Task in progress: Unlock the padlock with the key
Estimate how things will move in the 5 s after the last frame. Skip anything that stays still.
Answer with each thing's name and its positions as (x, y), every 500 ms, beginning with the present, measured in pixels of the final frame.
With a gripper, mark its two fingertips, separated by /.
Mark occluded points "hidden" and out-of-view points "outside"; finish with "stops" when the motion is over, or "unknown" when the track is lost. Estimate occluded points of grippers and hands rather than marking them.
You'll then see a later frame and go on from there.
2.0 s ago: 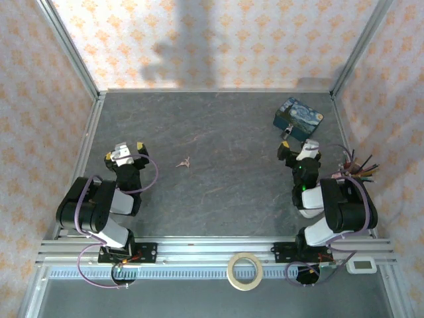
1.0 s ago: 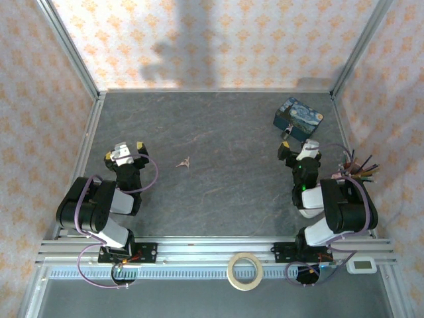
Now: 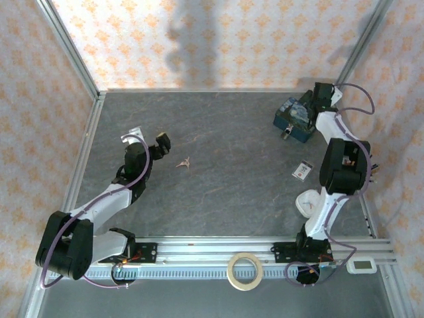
blue Starry Night tin box: (298, 119) (281, 119) (263, 118) (240, 122) (214, 127) (209, 129) stops
small dark padlock: (286, 133) (273, 134) (260, 134) (239, 139) (217, 145) hidden hidden hidden (212, 146) hidden hidden
bunch of small keys: (185, 163) (185, 163) (185, 163) (185, 163) (185, 163) (185, 163) (187, 166) hidden (190, 173) (194, 174) (195, 164)
robot's left gripper: (140, 141)/(162, 134) (140, 150)/(159, 141) (140, 155)/(158, 145) (143, 157)/(159, 145) (141, 159)/(156, 146) (137, 163)/(146, 147) (133, 164)/(143, 148) (134, 165)/(144, 150) (139, 163)/(147, 148) (163, 171)/(167, 157) (183, 165)/(185, 159)
robot's right gripper: (308, 99)/(324, 114) (302, 113)/(319, 127) (279, 113)/(291, 120) (227, 121)/(240, 123) (220, 127)/(235, 126) (184, 168)/(196, 161) (172, 164)/(181, 159) (183, 172)/(191, 166) (192, 169)/(192, 169) (197, 169)/(197, 169) (198, 162)/(198, 162)

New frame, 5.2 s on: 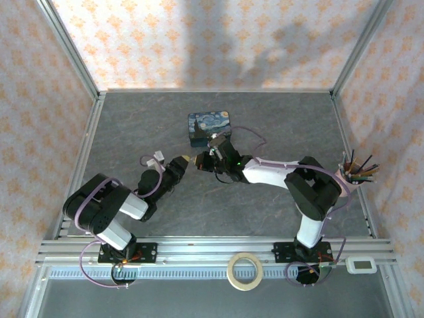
bunch of small keys: (195, 160) (195, 160) (195, 160) (203, 169) (211, 179) hidden hidden hidden (214, 171) (207, 171) (203, 166)
robot's left gripper: (187, 161)/(188, 157) (190, 157)/(190, 156) (187, 161)/(192, 155) (187, 162)/(191, 154) (185, 163)/(190, 155) (184, 162)/(189, 154) (183, 162)/(188, 153) (180, 159)/(185, 151) (182, 159)/(187, 151) (197, 160)/(200, 155) (200, 158)/(202, 154)
robot's right gripper: (197, 161)/(197, 161) (197, 162)/(197, 162) (197, 161)/(197, 161) (204, 170)/(204, 170) (216, 174)/(225, 174) (211, 172)/(220, 172) (211, 173)/(220, 174) (216, 170)/(216, 170) (217, 164)/(217, 164) (206, 169)/(206, 169) (204, 162)/(204, 162)

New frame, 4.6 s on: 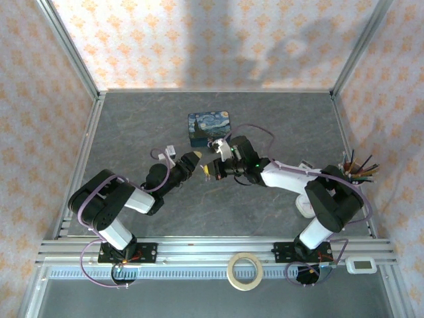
bunch of small keys: (205, 172) (203, 165) (202, 160) (202, 156) (202, 154) (208, 146) (206, 146) hidden (197, 148) stops
robot's left gripper: (198, 159)/(201, 154) (201, 157)/(202, 156) (200, 151)/(200, 151) (201, 146)/(201, 146) (202, 145)/(202, 145) (194, 142)/(200, 137) (196, 146)/(200, 140) (198, 145)/(200, 140) (200, 143)/(200, 143) (195, 138)/(195, 138) (195, 141)/(195, 141)
robot's right gripper: (206, 168)/(206, 168) (204, 161)/(204, 161) (212, 151)/(219, 148) (206, 157)/(209, 154) (204, 157)/(204, 157) (213, 148)/(213, 148) (212, 149)/(212, 149) (206, 149)/(206, 149) (204, 151)/(204, 151) (208, 135)/(217, 130) (201, 146)/(205, 145)

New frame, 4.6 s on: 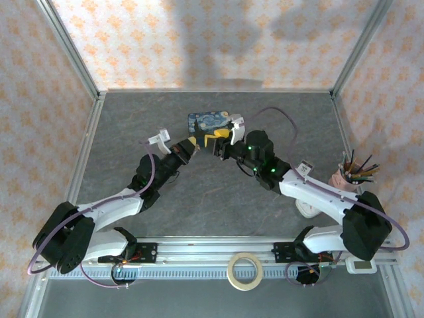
bunch of small keys: (197, 148) (198, 148) (199, 149) (199, 149) (202, 149) (221, 150) (240, 153) (245, 152) (241, 154) (232, 160) (225, 162)
robot's left gripper: (194, 138)/(194, 138) (195, 141)/(195, 141) (196, 141)/(196, 141) (198, 142)/(198, 142) (197, 141)/(197, 141) (181, 144)/(191, 139) (200, 147)/(210, 143) (207, 147)/(217, 143) (214, 144)/(215, 143) (209, 148)/(210, 147) (212, 147)/(212, 147)
robot's right gripper: (206, 137)/(215, 133) (200, 147)/(203, 146) (201, 149)/(202, 148) (200, 151)/(200, 150) (199, 151)/(199, 151) (219, 149)/(219, 149) (246, 150)/(246, 150) (248, 152)/(248, 152) (247, 155)/(247, 155) (236, 161)/(236, 161) (226, 163)/(226, 163)

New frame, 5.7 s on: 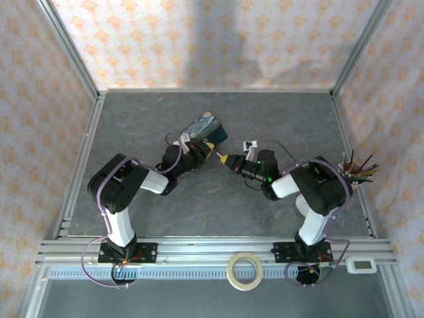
blue Starry Night tin box: (203, 134) (203, 134) (203, 134) (203, 134) (205, 135) (207, 135) (210, 138) (212, 141) (212, 145) (210, 148) (211, 149)
small dark padlock: (209, 145) (209, 145) (209, 144) (207, 146) (207, 146) (208, 144) (210, 149) (212, 153) (210, 158) (208, 164) hidden
bunch of small keys: (221, 157) (219, 156) (219, 155) (217, 156) (215, 156) (215, 156) (216, 159) (217, 162) (216, 166) (213, 171) hidden
robot's left gripper: (212, 147)/(212, 146) (212, 147)/(212, 146) (212, 146)/(212, 145) (210, 147)/(210, 147) (211, 148)/(211, 148) (212, 146)/(212, 146) (213, 146)/(213, 146) (212, 149)/(212, 149) (210, 159)/(210, 158) (207, 166)/(208, 165) (193, 173)/(197, 167)
robot's right gripper: (222, 159)/(222, 159) (221, 158)/(221, 158) (220, 157)/(220, 157) (218, 157)/(218, 157) (217, 155)/(217, 155) (216, 153)/(216, 153) (217, 152)/(217, 152) (217, 155)/(217, 156) (225, 159)/(226, 165) (231, 152)/(237, 157) (212, 158)/(223, 158)

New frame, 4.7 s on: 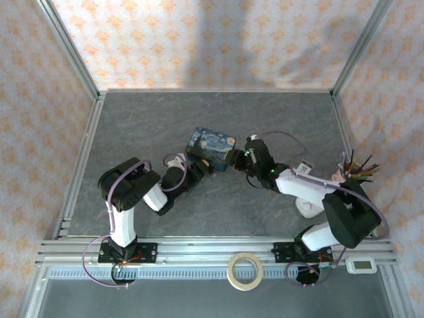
blue Starry Night tin box: (211, 149) (211, 149) (210, 147) (210, 144) (213, 140) (215, 139) (214, 140) (212, 140) (208, 140) (205, 141) (203, 141)
small dark padlock: (207, 166) hidden hidden hidden hidden hidden hidden hidden hidden hidden (201, 158)
robot's left gripper: (204, 168)/(207, 163) (181, 167)/(184, 160) (164, 155)/(171, 145) (163, 160)/(172, 149) (165, 161)/(174, 150) (166, 160)/(174, 150) (173, 160)/(178, 152) (196, 158)/(199, 153) (200, 155)/(201, 153) (200, 153)/(200, 153) (197, 155)/(197, 155)
robot's right gripper: (228, 156)/(237, 159) (196, 164)/(210, 160) (198, 171)/(212, 166) (203, 170)/(214, 164) (210, 164)/(214, 162) (211, 162)/(213, 161) (208, 161)/(209, 160) (206, 161)/(207, 160) (204, 163)/(205, 162) (203, 167)/(212, 159) (216, 140)/(228, 141)

